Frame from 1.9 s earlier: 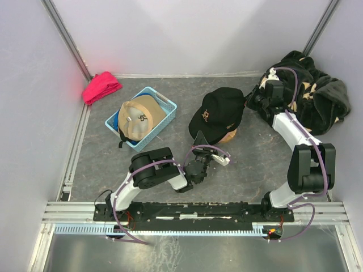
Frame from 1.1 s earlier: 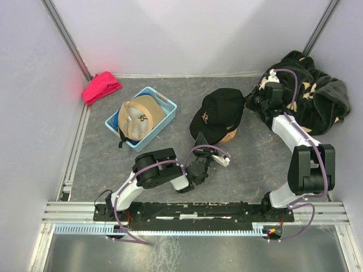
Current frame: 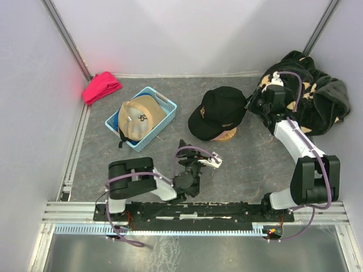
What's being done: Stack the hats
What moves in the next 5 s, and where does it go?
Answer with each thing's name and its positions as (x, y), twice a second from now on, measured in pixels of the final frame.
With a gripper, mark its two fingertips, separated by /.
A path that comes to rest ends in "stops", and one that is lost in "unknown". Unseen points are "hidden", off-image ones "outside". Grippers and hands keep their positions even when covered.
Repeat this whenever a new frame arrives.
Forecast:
robot's left gripper: (184, 140)/(191, 144) (179, 126)/(191, 129) (165, 85)/(179, 84) (174, 85)/(186, 85) (188, 85)/(198, 84) (200, 92)/(208, 91) (203, 94)/(211, 93) (204, 100)/(212, 99) (201, 100)/(209, 99) (196, 99)/(205, 97) (194, 93)/(203, 92)
robot's right gripper: (245, 102)/(248, 103) (246, 102)/(250, 104) (248, 100)/(253, 103) (253, 91)/(258, 93) (227, 82)/(233, 83) (223, 84)/(228, 85) (227, 83)/(232, 84) (229, 81)/(234, 83) (229, 82)/(236, 84) (237, 83)/(247, 85) (264, 95)/(267, 96)

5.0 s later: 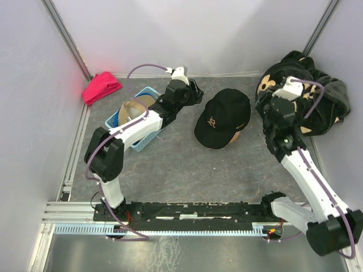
black cap: (223, 118) (223, 118) (223, 118) (222, 117) (215, 113) (209, 107) (205, 99) (202, 96) stops
wooden hat stand: (226, 129) (226, 129) (226, 129) (225, 128) (219, 124) (213, 118) (209, 113) (208, 110) stops
robot's left gripper: (194, 94)/(203, 93) (191, 90)/(201, 89) (188, 89)/(198, 89) (185, 91)/(195, 91) (176, 91)/(186, 90) (173, 91)/(183, 89) (171, 90)/(182, 89) (160, 96)/(171, 94) (139, 100)/(151, 94) (126, 95)/(139, 87) (113, 93)/(126, 83)
robot's right gripper: (261, 91)/(267, 93) (256, 136)/(256, 136) (245, 145)/(245, 145) (237, 140)/(237, 140) (224, 136)/(224, 136) (213, 133)/(213, 133) (205, 126)/(205, 126) (198, 126)/(198, 126) (195, 140)/(197, 141) (158, 128)/(166, 125) (135, 132)/(143, 128)

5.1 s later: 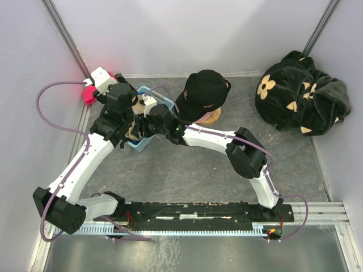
tan cap: (140, 117) (139, 117) (138, 115) (138, 110) (138, 98) (137, 95) (141, 93) (144, 92) (143, 91) (138, 91) (141, 89)
robot's left gripper: (112, 93)/(124, 82) (110, 95)/(123, 85) (106, 98)/(119, 87) (104, 99)/(116, 87) (103, 101)/(115, 89) (113, 108)/(124, 98) (121, 116)/(133, 108) (135, 122)/(147, 115) (143, 125)/(156, 118) (146, 119)/(159, 111) (140, 121)/(152, 112)
robot's right gripper: (131, 133)/(139, 129) (129, 136)/(134, 133) (132, 129)/(132, 129) (131, 110)/(131, 110) (133, 89)/(133, 89) (141, 81)/(141, 81) (148, 78)/(148, 78) (152, 75)/(152, 75) (152, 70)/(152, 70) (140, 74)/(140, 74) (142, 68)/(142, 68)

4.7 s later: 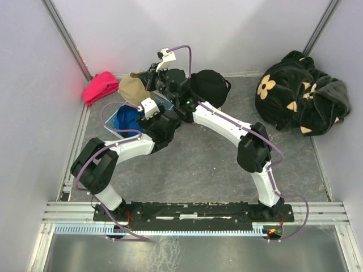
tan cap: (137, 91) (144, 87) (152, 82) (171, 73) (176, 68) (183, 70) (191, 69) (191, 69) (190, 75) (189, 85) (191, 89)
robot's left gripper: (144, 120)/(157, 111) (136, 121)/(147, 113) (136, 115)/(138, 114) (136, 102)/(137, 102) (140, 90)/(140, 90) (141, 97)/(142, 96) (141, 94)/(146, 91) (148, 90)/(158, 87) (158, 79)/(168, 76) (151, 77)/(161, 73) (152, 69)/(162, 67)
robot's right gripper: (139, 73)/(139, 73) (146, 60)/(146, 60) (156, 56)/(156, 56) (177, 41)/(177, 41) (187, 35)/(187, 35) (195, 46)/(195, 46) (202, 52)/(202, 52) (203, 55)/(203, 55) (204, 64)/(204, 64) (203, 77)/(203, 77) (208, 83)/(208, 83)

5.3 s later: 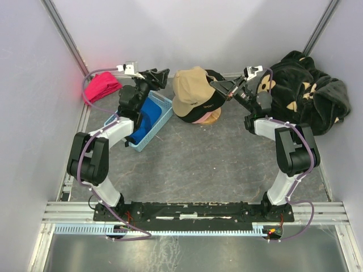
tan cap: (193, 90) (195, 91) (196, 91) (195, 90) (195, 90) (195, 90) (196, 90) (196, 90) (198, 90) stops
robot's left gripper: (157, 69)/(168, 69) (162, 73)/(173, 77) (163, 72)/(175, 79) (170, 71)/(185, 80) (171, 68)/(184, 76) (176, 67)/(185, 73) (182, 68)/(184, 70) (182, 67)/(186, 70) (183, 67)/(189, 72) (184, 68)/(193, 75) (183, 69)/(193, 75)
robot's right gripper: (211, 83)/(211, 83) (215, 82)/(215, 82) (215, 77)/(215, 77) (213, 76)/(213, 76) (213, 78)/(213, 78) (213, 78)/(213, 78) (214, 78)/(214, 78) (217, 76)/(217, 76) (221, 77)/(221, 77) (223, 78)/(223, 78) (225, 81)/(225, 81)

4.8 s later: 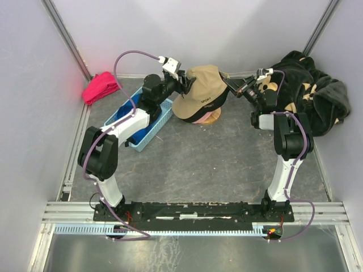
robot's left gripper: (185, 71)/(195, 77) (183, 66)/(194, 71) (192, 65)/(201, 70) (195, 67)/(204, 73) (198, 68)/(207, 74) (199, 68)/(208, 74) (200, 68)/(209, 74) (201, 68)/(210, 74) (201, 67)/(211, 74) (188, 70)/(201, 75) (179, 76)/(193, 78)
robot's right gripper: (224, 80)/(224, 80) (225, 82)/(225, 82) (227, 84)/(228, 84) (229, 82)/(231, 83) (223, 73)/(225, 74) (223, 75)/(226, 76) (226, 76)/(229, 76) (224, 76)/(225, 76) (227, 78)/(227, 78) (228, 81)/(228, 81) (228, 82)/(228, 82)

